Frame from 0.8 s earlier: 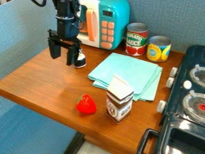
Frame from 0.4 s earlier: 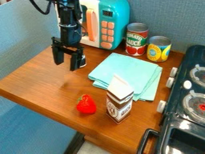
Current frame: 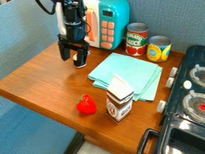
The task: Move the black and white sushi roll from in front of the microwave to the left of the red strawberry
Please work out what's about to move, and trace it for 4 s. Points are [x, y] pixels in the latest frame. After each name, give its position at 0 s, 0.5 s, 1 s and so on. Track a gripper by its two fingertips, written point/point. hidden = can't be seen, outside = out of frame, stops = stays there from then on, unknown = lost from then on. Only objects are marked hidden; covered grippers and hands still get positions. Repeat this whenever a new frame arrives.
black and white sushi roll: [79, 60] [79, 60] [79, 60] [80, 62] [66, 65] [49, 79] [47, 90] stops
black robot gripper: [66, 59]/[80, 65] [66, 59]/[81, 65] [70, 61]/[86, 66] [74, 63]/[86, 67] [61, 68]/[72, 71] [42, 82]/[54, 86] [40, 92]/[52, 96] [41, 81]/[54, 86] [42, 71]/[57, 76]

